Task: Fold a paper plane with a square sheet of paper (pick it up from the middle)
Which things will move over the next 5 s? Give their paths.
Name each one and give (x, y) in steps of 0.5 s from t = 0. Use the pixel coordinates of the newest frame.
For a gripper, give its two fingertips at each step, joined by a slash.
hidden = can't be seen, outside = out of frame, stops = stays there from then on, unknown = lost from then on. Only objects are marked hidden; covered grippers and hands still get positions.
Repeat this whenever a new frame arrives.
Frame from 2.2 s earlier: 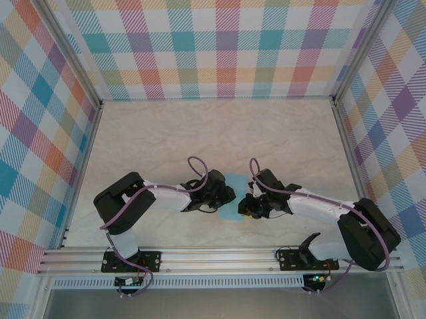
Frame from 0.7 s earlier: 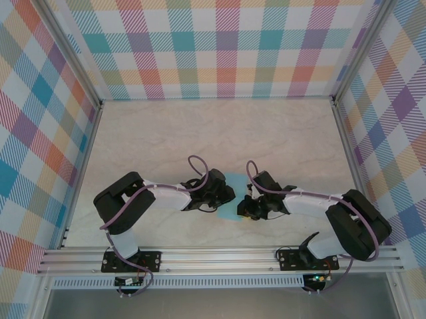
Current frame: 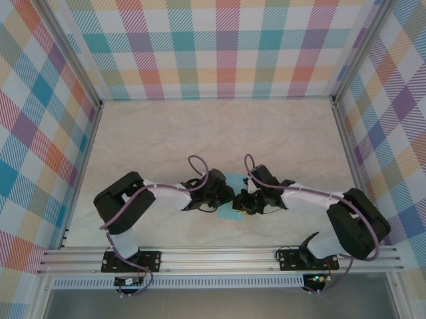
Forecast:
robot's left gripper: (229, 198)/(233, 196) (229, 198)/(234, 196) (232, 197)/(236, 196) (232, 202)/(235, 201) (225, 197)/(229, 196) (224, 195)/(228, 193) (219, 188)/(224, 185) (220, 184)/(223, 182) (227, 197)/(230, 195) stops

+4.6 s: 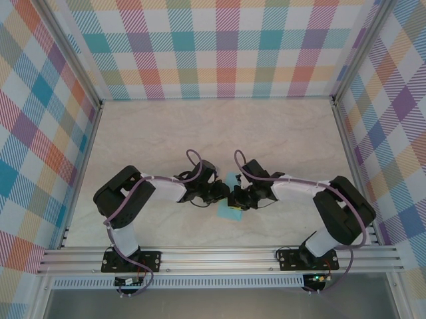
light blue paper: (234, 196) (234, 197) (234, 197) (233, 197) (233, 197) (233, 197) (233, 197) (232, 197) (232, 195) (254, 171) (252, 188)
robot's left gripper: (227, 196)/(230, 195) (227, 196)/(230, 195) (227, 196)/(230, 195) (226, 196)/(229, 195) (226, 196)/(229, 195) (226, 196)/(229, 195) (226, 196)/(229, 195) (225, 196)/(228, 195) (222, 191)/(226, 190) (191, 182)/(197, 180) (162, 187)/(169, 183)
robot's right gripper: (228, 206)/(230, 207) (230, 212)/(232, 213) (234, 221)/(238, 222) (237, 209)/(246, 212) (234, 204)/(243, 207) (235, 203)/(242, 207) (235, 201)/(241, 204) (235, 202)/(239, 204) (237, 202)/(237, 202) (256, 179)/(256, 179) (242, 196)/(244, 195)

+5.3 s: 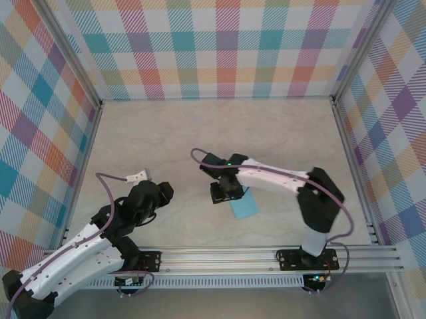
robot's left gripper: (160, 190)/(169, 186) (209, 194)/(217, 192) (226, 196)/(235, 195) (224, 196)/(234, 194) (227, 194)/(236, 193) (229, 191)/(235, 190) (231, 193)/(236, 193) (229, 198)/(234, 197) (229, 198)/(234, 197) (229, 198)/(234, 197) (225, 196)/(231, 196)
robot's right gripper: (219, 199)/(231, 197) (256, 199)/(266, 204) (251, 199)/(261, 203) (250, 203)/(259, 207) (250, 204)/(260, 209) (250, 205)/(259, 210) (250, 204)/(259, 209) (250, 203)/(260, 208) (248, 201)/(255, 205) (244, 192)/(250, 195) (247, 194)/(247, 195)

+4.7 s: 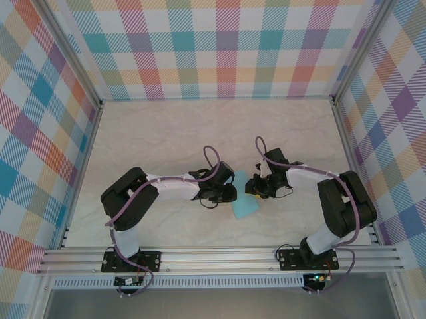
robot's left gripper: (229, 198)/(234, 197) (222, 191)/(230, 191) (232, 210)/(243, 220) (235, 208)/(245, 220) (238, 211)/(240, 213) (237, 211)/(237, 211) (237, 212)/(237, 212) (234, 209)/(235, 209) (231, 203)/(231, 203) (228, 201)/(228, 201) (226, 202)/(226, 202)
robot's right gripper: (245, 193)/(249, 195) (248, 197)/(248, 197) (244, 198)/(245, 199) (243, 196)/(244, 197) (243, 197)/(245, 198) (244, 194)/(249, 198) (240, 183)/(240, 183) (238, 188)/(239, 188) stops

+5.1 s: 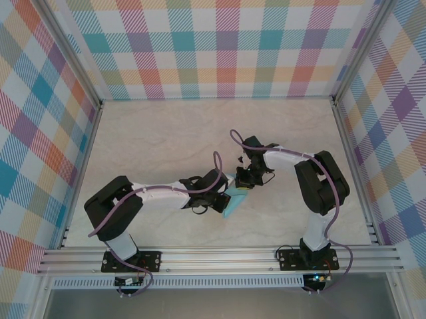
robot's right gripper: (237, 188)/(238, 188) (237, 188)/(239, 188) (237, 188)/(239, 188) (237, 182)/(242, 183) (239, 191)/(240, 192) (233, 198)/(235, 198) (234, 201)/(236, 202) (234, 201)/(237, 202) (235, 187)/(237, 188) stops

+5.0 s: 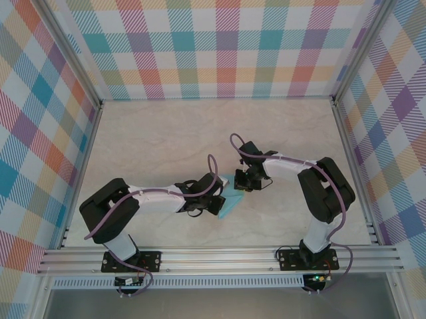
robot's right gripper: (237, 189)/(239, 189) (237, 189)/(239, 190) (237, 189)/(239, 190) (237, 189)/(239, 189) (235, 195)/(236, 196) (231, 201)/(233, 201) (231, 198)/(233, 199) (233, 197)/(235, 197) (237, 196)/(238, 197) (239, 196)/(241, 196) (235, 196)/(237, 197)

